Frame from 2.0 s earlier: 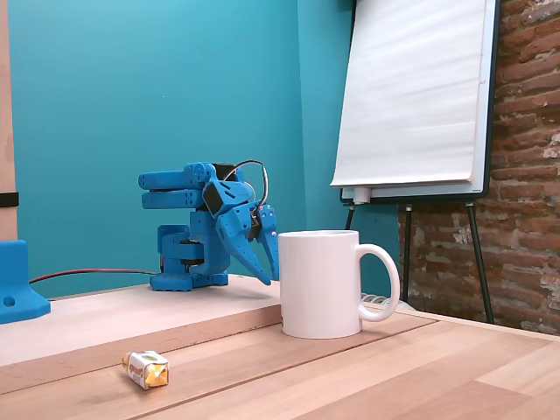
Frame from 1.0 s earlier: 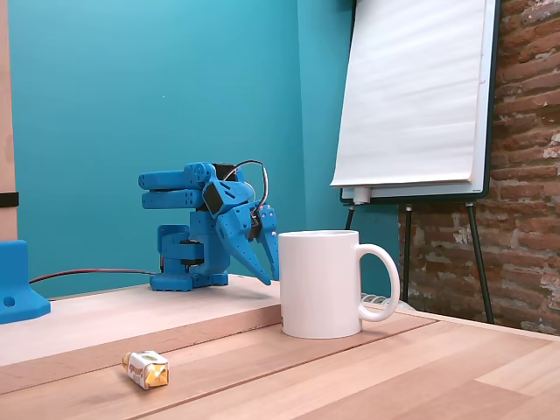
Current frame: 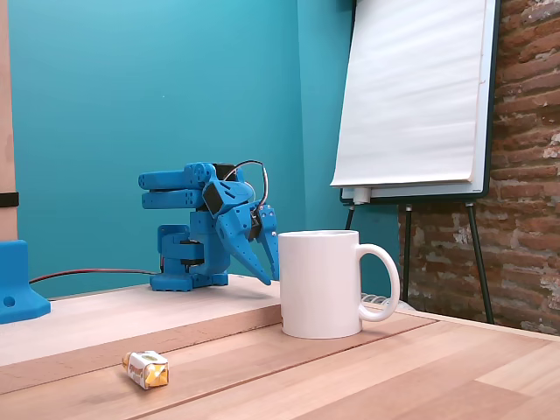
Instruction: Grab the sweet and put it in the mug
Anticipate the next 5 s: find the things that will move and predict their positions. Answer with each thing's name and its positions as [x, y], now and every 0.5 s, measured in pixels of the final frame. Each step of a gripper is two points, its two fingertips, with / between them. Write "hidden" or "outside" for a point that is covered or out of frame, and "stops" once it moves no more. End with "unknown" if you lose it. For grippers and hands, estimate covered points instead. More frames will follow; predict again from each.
blue robot gripper: [269, 283]/[278, 280] [268, 262]/[277, 259] [253, 192]/[261, 188] [219, 228]/[229, 226] [198, 260]/[205, 259] [179, 282]/[188, 282] [161, 302]/[175, 300] [137, 309]/[152, 308] [134, 322]/[149, 320] [147, 335]/[169, 333] [154, 335]/[203, 334]

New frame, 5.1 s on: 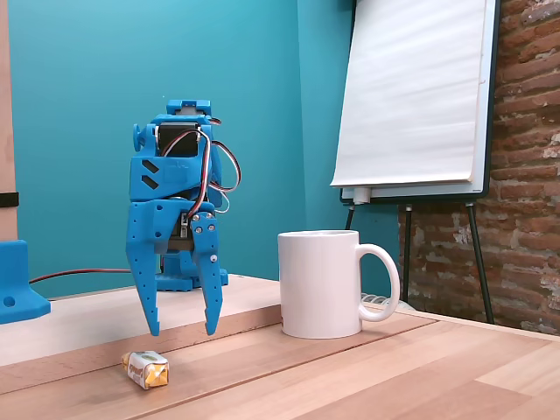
yellow and white wrapped sweet: [146, 369] [146, 369] [146, 369] [147, 369] [146, 368] [149, 342] [189, 251] [264, 212] [309, 188] hidden hidden
blue robot gripper: [156, 335]/[210, 334] [131, 335]/[188, 334] [132, 351]/[180, 350] [132, 366]/[172, 365] [131, 377]/[164, 376] [135, 348]/[167, 348] [178, 255]/[205, 252] [256, 218]/[278, 208] [302, 199]/[328, 187] [296, 210]/[320, 203] [277, 240]/[289, 236]

